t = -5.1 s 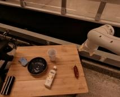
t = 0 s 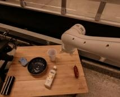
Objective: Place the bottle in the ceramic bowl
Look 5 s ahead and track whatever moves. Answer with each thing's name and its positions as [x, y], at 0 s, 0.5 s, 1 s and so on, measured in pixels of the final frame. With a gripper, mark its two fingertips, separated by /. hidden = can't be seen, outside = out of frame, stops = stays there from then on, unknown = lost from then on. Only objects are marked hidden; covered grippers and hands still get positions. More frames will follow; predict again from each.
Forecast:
robot's right gripper: [60, 52]/[72, 55] [59, 54]/[71, 56] [57, 54]/[69, 57] [57, 56]/[69, 58] [55, 57]/[66, 59] [54, 57]/[63, 58] [56, 59]/[60, 60] [51, 60]/[64, 60] [50, 63]/[63, 64] [49, 64]/[63, 65] [50, 66]/[63, 67]

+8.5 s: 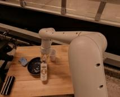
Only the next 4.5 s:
white labeled bottle: [44, 71] [42, 71] [42, 71] [39, 69] [38, 69] [37, 68] [36, 68] [34, 67] [37, 67] [36, 65]
robot's right gripper: [43, 61]/[46, 61] [42, 61]/[44, 61] [41, 61]/[44, 61] [37, 60]/[40, 59] [27, 56]/[32, 55] [30, 56]/[32, 56] [32, 57]/[33, 57] [33, 58]/[34, 57] [35, 58]/[36, 58] [34, 56]/[36, 55]

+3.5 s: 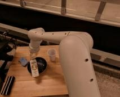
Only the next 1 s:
white labeled bottle: [34, 67] [37, 67] [36, 65]
robot's right gripper: [33, 58]/[34, 57] [35, 58]/[36, 58] [34, 56]/[36, 55]

